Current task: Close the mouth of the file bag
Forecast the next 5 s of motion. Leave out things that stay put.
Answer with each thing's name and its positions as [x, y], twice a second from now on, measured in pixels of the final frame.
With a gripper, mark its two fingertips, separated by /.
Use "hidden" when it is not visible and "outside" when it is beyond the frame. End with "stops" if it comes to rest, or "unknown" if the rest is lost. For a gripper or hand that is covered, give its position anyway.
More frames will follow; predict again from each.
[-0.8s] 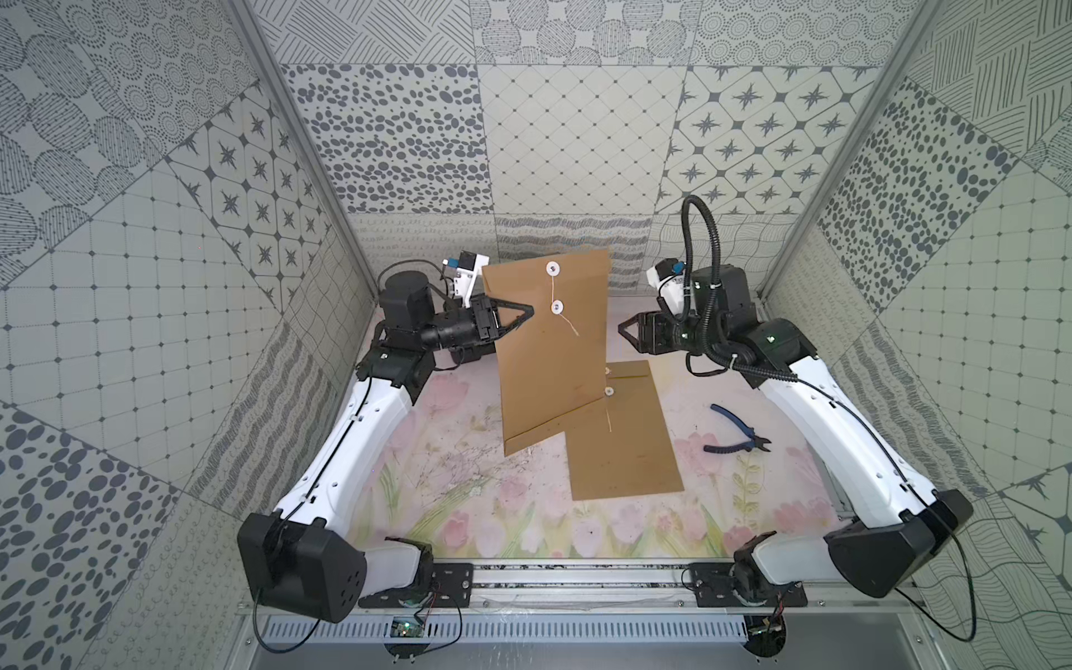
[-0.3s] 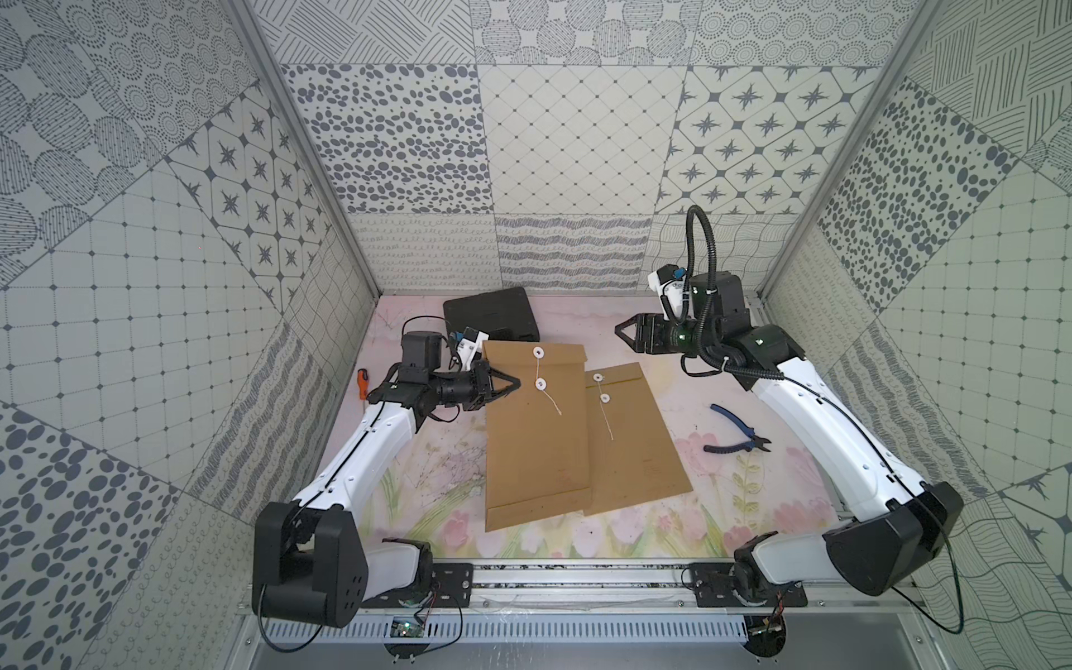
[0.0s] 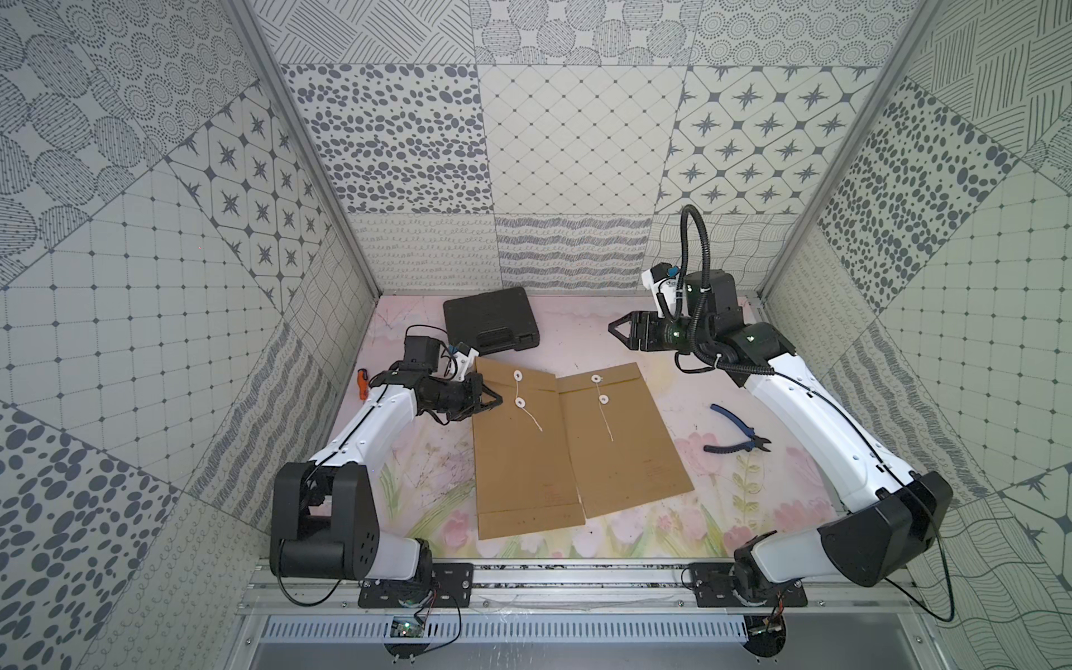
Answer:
brown string-tie file bag: [524, 451] [509, 461] stops
robot's left gripper: [502, 401]/[502, 401] [481, 421]/[483, 420] [454, 413]/[484, 401] [434, 388]/[474, 385] [421, 404]/[462, 404] [424, 405]/[463, 405] [412, 394]/[452, 390] stops
robot's right gripper: [609, 328]/[630, 328] [603, 336]/[623, 336] [602, 336]/[623, 336] [628, 356]/[666, 354] [698, 390]/[741, 394] [686, 382]/[727, 384] stops

